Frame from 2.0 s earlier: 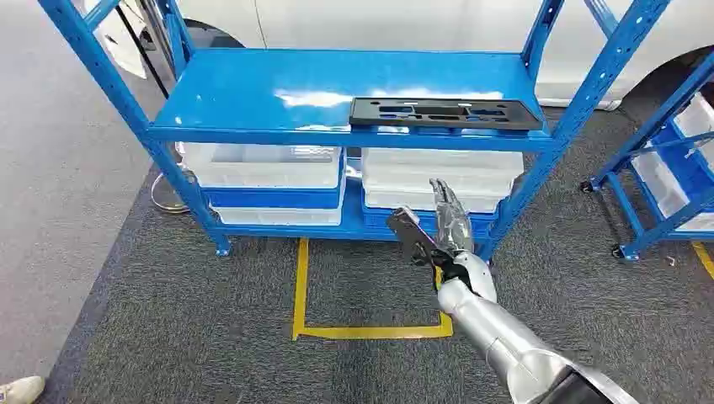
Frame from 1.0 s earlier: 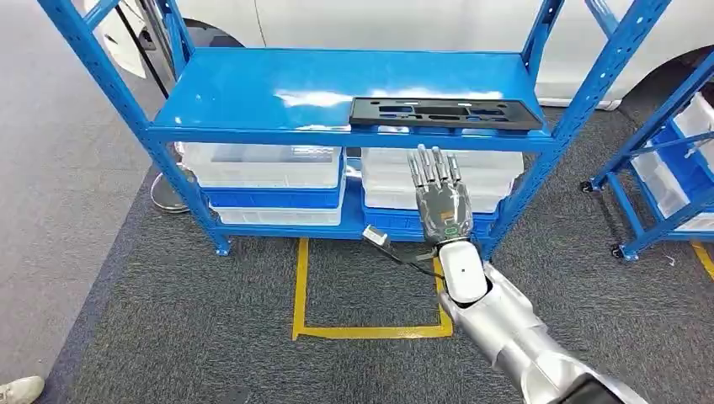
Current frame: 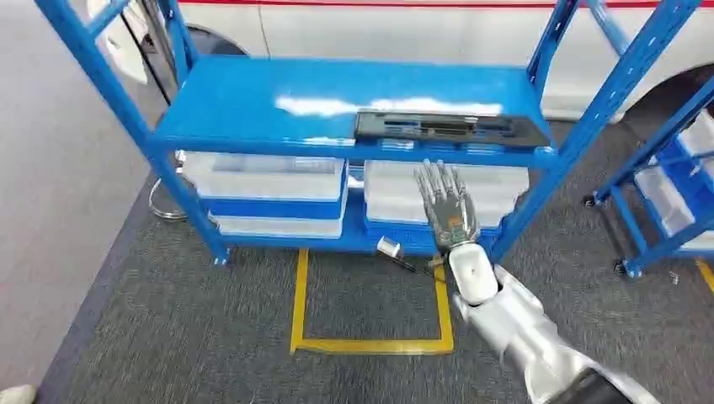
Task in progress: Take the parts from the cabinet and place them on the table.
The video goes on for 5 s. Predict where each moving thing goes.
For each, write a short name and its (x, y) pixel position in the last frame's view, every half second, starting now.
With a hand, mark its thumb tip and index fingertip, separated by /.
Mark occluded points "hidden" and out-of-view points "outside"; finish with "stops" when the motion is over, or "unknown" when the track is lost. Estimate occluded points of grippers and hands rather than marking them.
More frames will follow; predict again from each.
black license plate holder: (452, 128) (430, 138) (426, 170) (412, 197) (412, 210) (407, 213) (403, 216) (407, 222) (414, 230) (419, 235) (421, 235)
right robot hand: (424, 210)/(417, 170) (426, 208)/(419, 169) (425, 212)/(419, 173) (425, 221)/(418, 182) (418, 227)/(409, 189) (405, 238)/(393, 202) (393, 249)/(377, 216) (393, 250)/(378, 224) (396, 249)/(384, 230) (398, 248)/(388, 233) (401, 249)/(391, 233)

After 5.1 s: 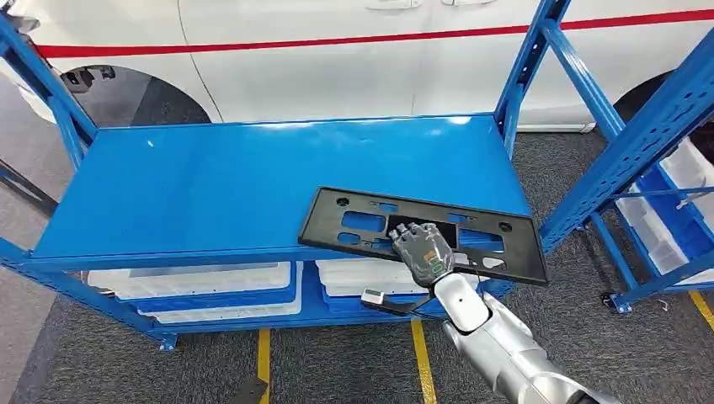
black license plate holder: (422, 235) (426, 237) (418, 219) (411, 201) (405, 192) (403, 197) (405, 201) (413, 203) (422, 205) stops
right robot hand: (402, 249)/(392, 233) (404, 250)/(394, 234) (397, 238)/(387, 222) (390, 226)/(379, 209) (386, 221)/(374, 204) (384, 226)/(373, 211) (387, 228)/(375, 214) (395, 228)/(385, 212) (404, 227)/(394, 210) stops

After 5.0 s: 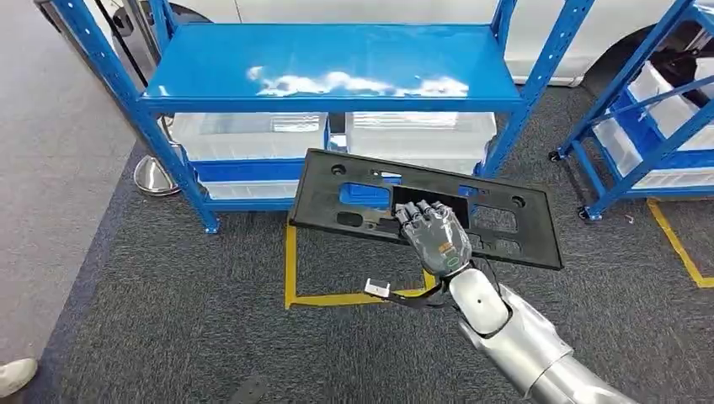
black license plate holder: (426, 208) (430, 208) (435, 209) (438, 214) (441, 215) (452, 210) (462, 211) (471, 208) (480, 207) (489, 210) (497, 209)
right robot hand: (407, 229)/(398, 212) (412, 228)/(403, 212) (416, 228)/(407, 211) (419, 231)/(411, 215) (422, 231)/(414, 215) (432, 225)/(424, 209) (441, 224)/(434, 207) (449, 221)/(442, 204) (454, 219)/(448, 202) (459, 221)/(452, 204) (465, 219)/(458, 202)

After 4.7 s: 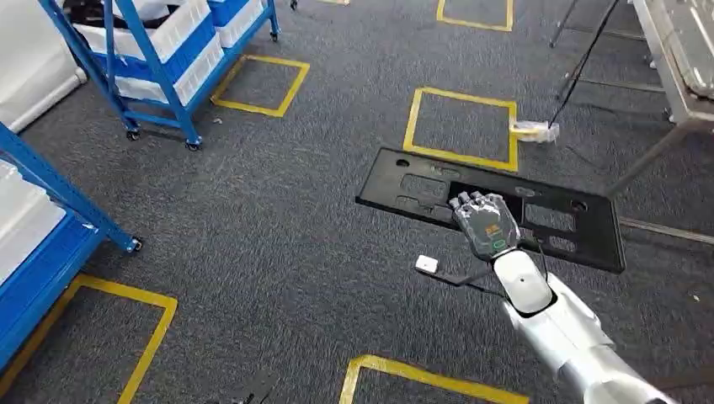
black license plate holder: (492, 208) (500, 210) (504, 212) (506, 215) (512, 220) (513, 224) (523, 223) (530, 225) (537, 226) (542, 227) (535, 228)
right robot hand: (461, 219)/(453, 201) (468, 219)/(461, 202) (472, 221)/(465, 204) (474, 224)/(468, 207) (479, 227)/(472, 210) (479, 232)/(472, 215) (488, 230)/(481, 213) (493, 230)/(487, 213) stops

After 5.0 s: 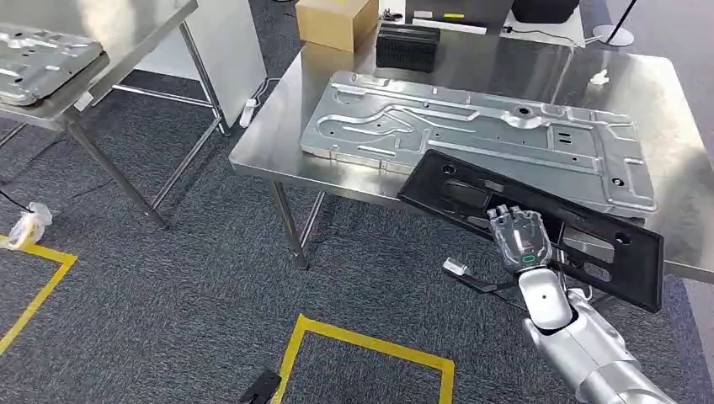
black license plate holder: (535, 228) (529, 225) (519, 215) (508, 196) (492, 169) (490, 176) (489, 184) (485, 187) (490, 191) (480, 187) (466, 193)
right robot hand: (498, 230)/(492, 212) (492, 230)/(485, 213) (481, 222)/(472, 206) (466, 209)/(456, 193) (452, 189)/(441, 173) (451, 194)/(441, 179) (451, 200)/(441, 184) (450, 204)/(440, 189) (454, 205)/(444, 191) (447, 223)/(428, 169) (435, 234)/(433, 170)

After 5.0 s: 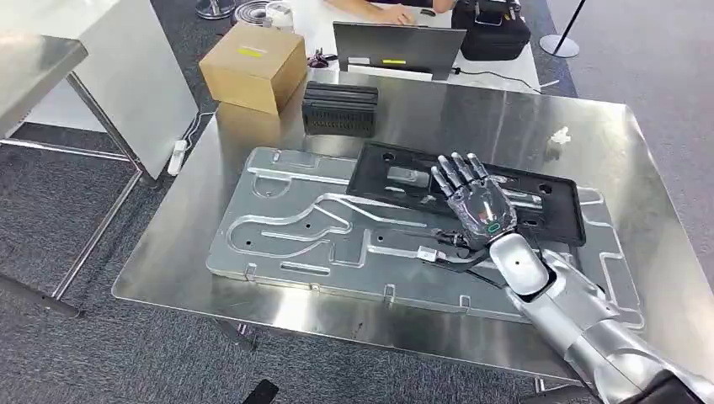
black license plate holder: (466, 193) (461, 194) (449, 172) (437, 149) (425, 126) (434, 107) (443, 87) (446, 70) (441, 56) (441, 48) (438, 42)
right robot hand: (435, 234)/(433, 170) (436, 237)/(435, 170) (438, 235)/(438, 169) (439, 234)/(440, 169) (441, 233)/(443, 169) (458, 269)/(466, 215) (475, 304)/(489, 262) (485, 326)/(503, 290) outside outside outside

